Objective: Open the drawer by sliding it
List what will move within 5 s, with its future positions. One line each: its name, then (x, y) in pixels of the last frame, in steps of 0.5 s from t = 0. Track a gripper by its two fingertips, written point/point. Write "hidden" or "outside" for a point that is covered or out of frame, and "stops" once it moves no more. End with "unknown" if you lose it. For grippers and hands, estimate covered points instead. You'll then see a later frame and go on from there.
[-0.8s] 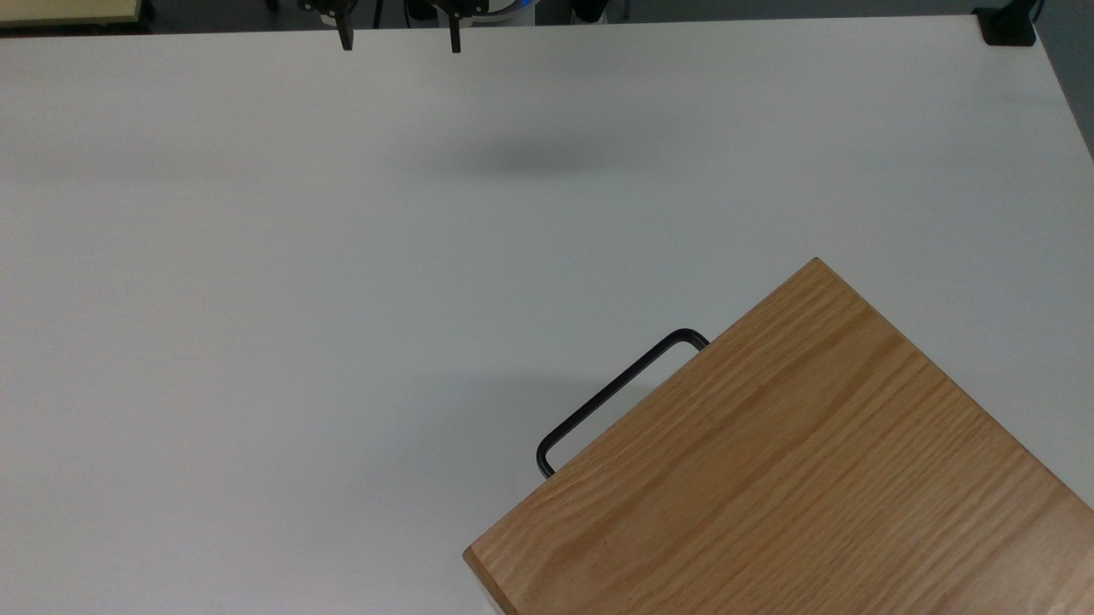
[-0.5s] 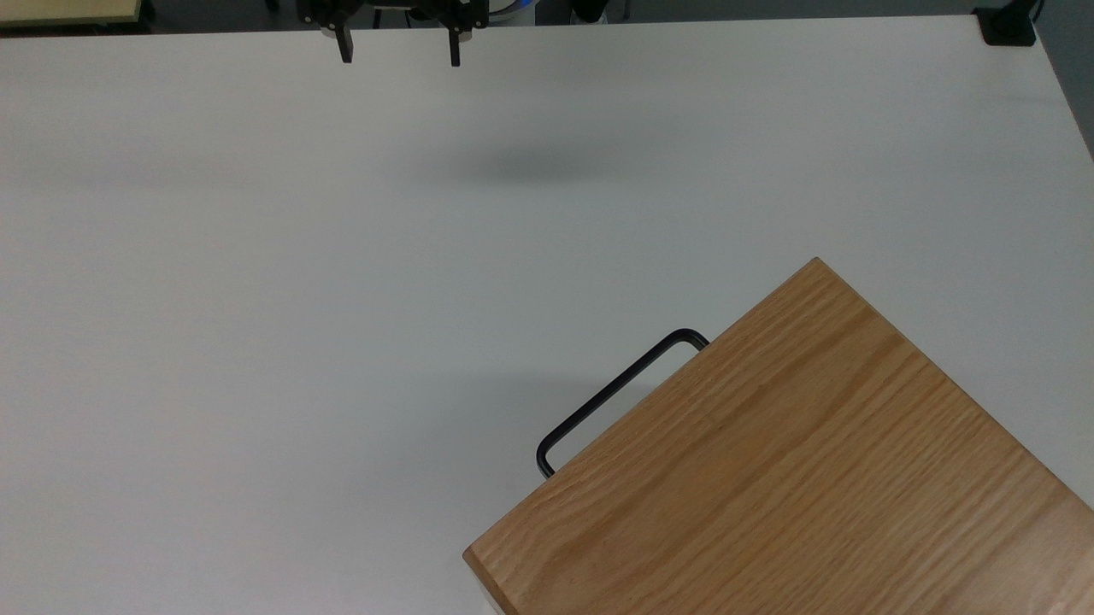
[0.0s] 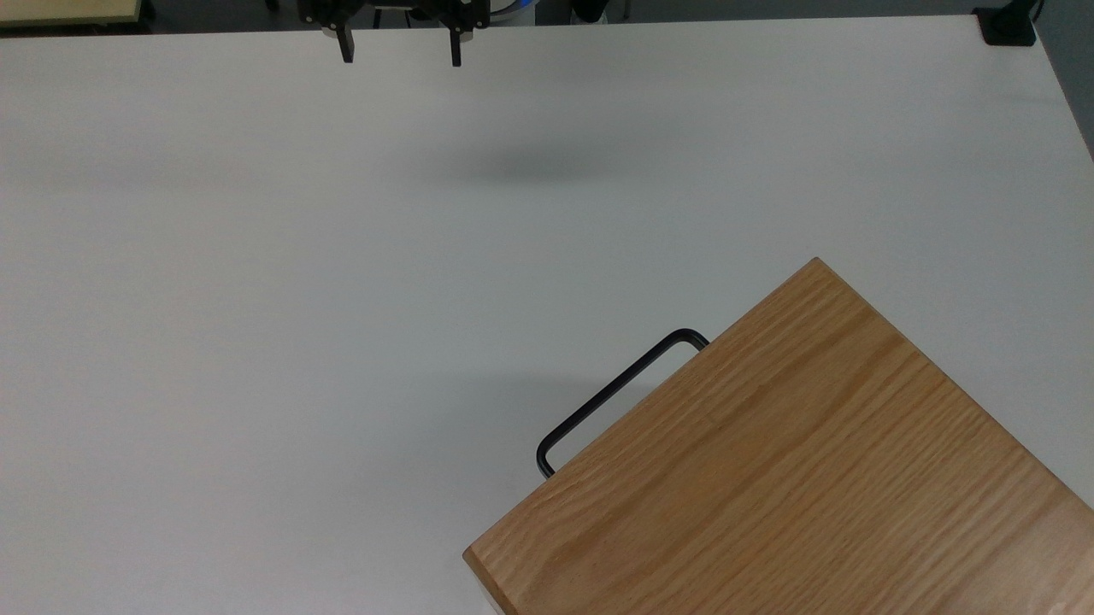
wooden drawer with black handle: (785, 536) (785, 536) (785, 536) (785, 536) (785, 536) (785, 536) (785, 536) (785, 536) (773, 527) (755, 514) (725, 487)
gripper: (355, 56)/(453, 60) (352, 57)/(450, 60) (400, 92)/(486, 108) (447, 223)/(504, 242) (548, 346)/(583, 358) (598, 378)/(616, 383) (614, 395)/(629, 399) (615, 396)/(627, 399) (608, 388)/(620, 391) (587, 370)/(599, 373) (561, 347)/(573, 349)

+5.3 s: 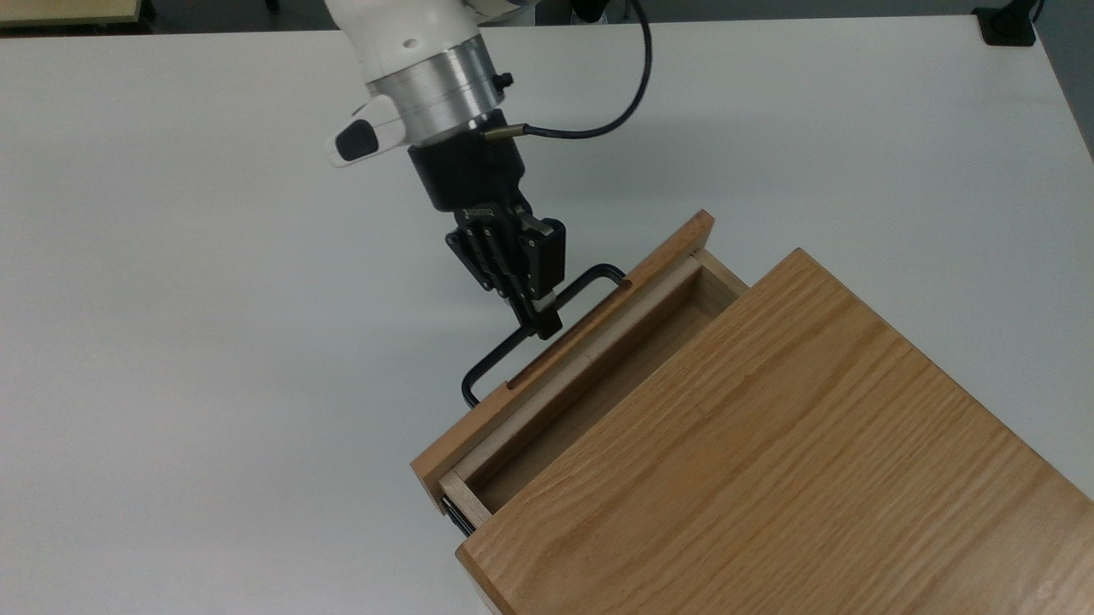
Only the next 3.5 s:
wooden drawer with black handle: (703, 466) (666, 434) (623, 399) (583, 366) (536, 331) (517, 316) stops
gripper: (539, 331)/(551, 334) (503, 303)/(515, 305) (462, 271)/(474, 272) (440, 250)/(452, 251) (388, 209)/(400, 209) (359, 194)/(376, 194) (321, 177)/(378, 175) (284, 99)/(352, 98)

